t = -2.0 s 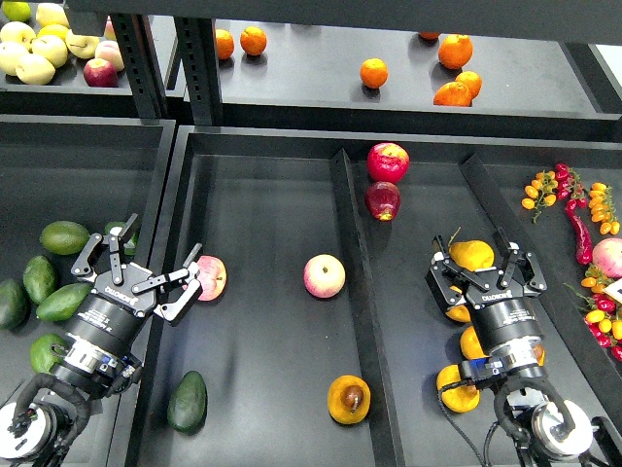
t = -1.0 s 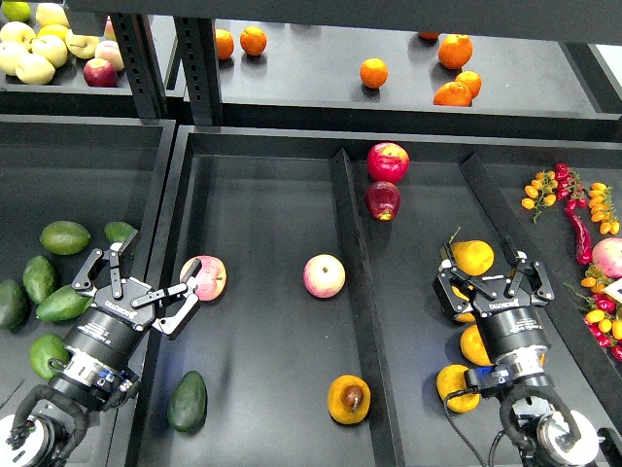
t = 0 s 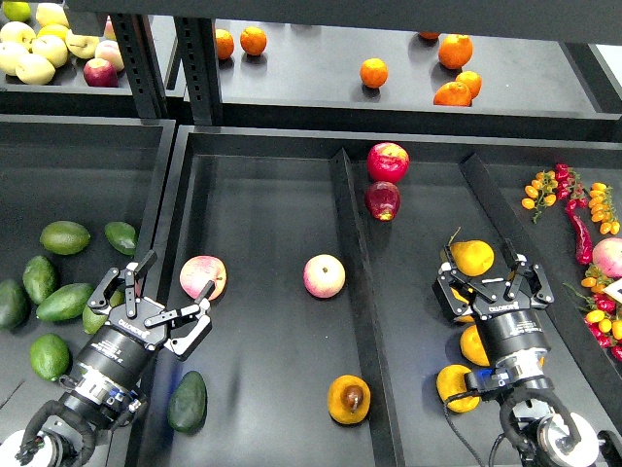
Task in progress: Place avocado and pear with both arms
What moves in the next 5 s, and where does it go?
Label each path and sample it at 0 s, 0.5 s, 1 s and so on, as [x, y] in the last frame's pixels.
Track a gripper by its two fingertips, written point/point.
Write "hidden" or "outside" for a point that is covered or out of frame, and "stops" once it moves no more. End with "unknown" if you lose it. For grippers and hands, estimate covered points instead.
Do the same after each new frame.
robot's left gripper: [166, 257]/[218, 287] [165, 256]/[217, 286] [208, 251]/[229, 310] [248, 215]/[228, 271] [254, 249]/[205, 276] [248, 321]/[194, 317] [260, 373]/[208, 356] [259, 401]/[208, 384] [238, 393]/[187, 378] [229, 402]/[178, 389] [223, 402]/[172, 389]
robot's right gripper: [501, 253]/[447, 256] [500, 256]/[447, 260] [501, 257]/[448, 260] [506, 251]/[452, 253] [509, 221]/[456, 222] [504, 195]/[450, 197] stops

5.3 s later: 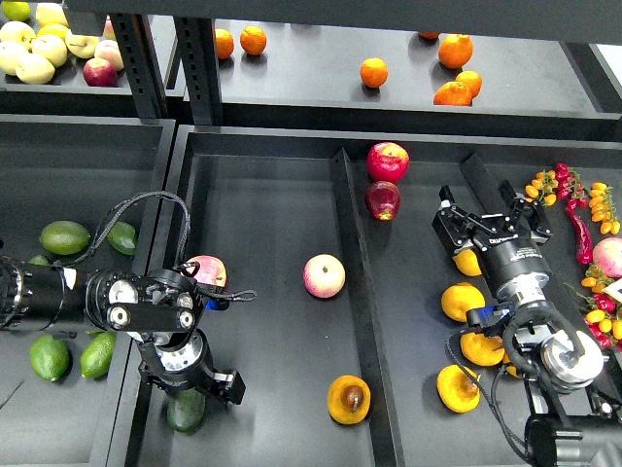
dark green avocado: [188, 402] [189, 404] [200, 408] [205, 411] [207, 412] [207, 411] [204, 409] [215, 390] [211, 329] [145, 260] [87, 268]
robot's left gripper: [217, 401]/[166, 389] [219, 405]/[169, 393] [229, 409]/[182, 396] [234, 409]/[187, 397] [226, 394]/[177, 383] [225, 406]/[179, 396] [209, 397]/[193, 394] [209, 392]/[202, 391] [229, 317]/[222, 317] [143, 238]/[135, 241] [63, 268]/[53, 273]

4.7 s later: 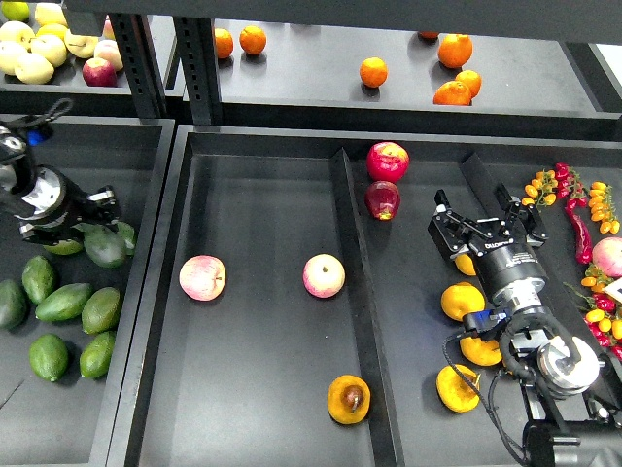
dark green avocado: [103, 245] [74, 286] [82, 279] [90, 288] [104, 274] [114, 278] stops
robot's left gripper: [86, 238]/[77, 242] [66, 278]/[54, 286] [76, 265]/[56, 278] [87, 273]/[57, 294] [101, 253]/[61, 285] [123, 161]/[114, 213] [181, 124]/[210, 182] [175, 174]/[223, 224] [149, 230]/[201, 270] [161, 253]/[210, 293] [162, 253]/[211, 293]
robot's right gripper: [493, 198]/[440, 202] [492, 204]/[439, 208] [492, 207]/[439, 210] [494, 209]/[441, 213] [494, 210]/[441, 214] [493, 213]/[440, 217] [496, 210]/[443, 215] [466, 211]/[413, 228] [440, 252]/[406, 300] [430, 277]/[426, 333] [419, 318]/[426, 373]

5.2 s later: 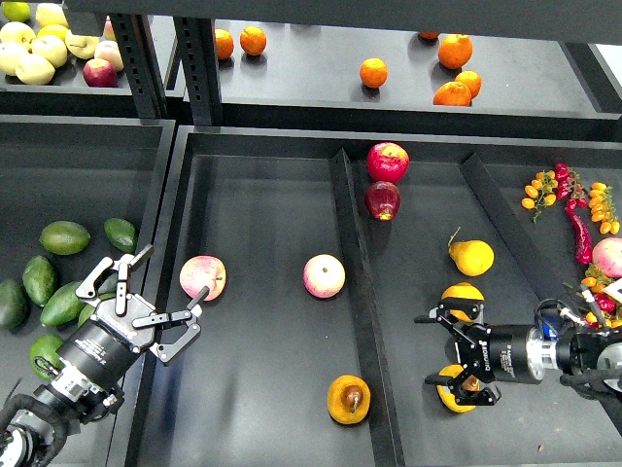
yellow pear with brown top: [349, 400] [349, 400] [349, 400] [349, 400] [348, 400] [352, 369] [360, 318] [400, 336] [420, 372] [422, 383] [416, 388]
robot's left gripper: [161, 252]/[211, 293] [161, 253]/[210, 294] [160, 254]/[210, 294] [161, 255]/[210, 295] [159, 256]/[209, 296] [159, 260]/[208, 300] [161, 261]/[209, 301] [163, 263]/[211, 303] stops
robot's right gripper: [401, 328]/[412, 382] [370, 363]/[387, 414] [357, 369]/[371, 415] [352, 373]/[363, 411] [351, 384]/[356, 404] [343, 379]/[346, 393] [360, 309]/[360, 322] [411, 332]/[411, 346] [425, 360]/[426, 375] [435, 368]/[438, 393] [438, 362]/[443, 407]

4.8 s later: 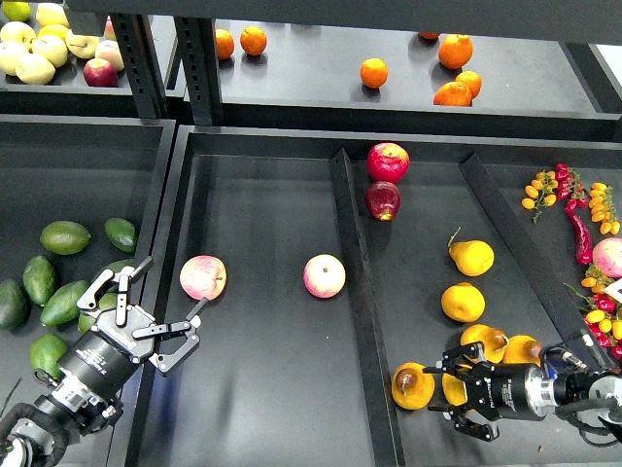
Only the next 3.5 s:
robot's left gripper: [162, 265]/[211, 305] [163, 266]/[211, 306] [168, 266]/[215, 305] [168, 262]/[214, 301] [157, 260]/[205, 294] [167, 202]/[217, 238] [177, 193]/[228, 233] [188, 208]/[238, 250]
robot's right gripper: [437, 364]/[440, 399] [449, 328]/[453, 382] [423, 187]/[395, 236] [368, 237]/[331, 276] [383, 247]/[342, 280] [413, 205]/[362, 230] [416, 228]/[365, 251] [418, 232]/[366, 256]

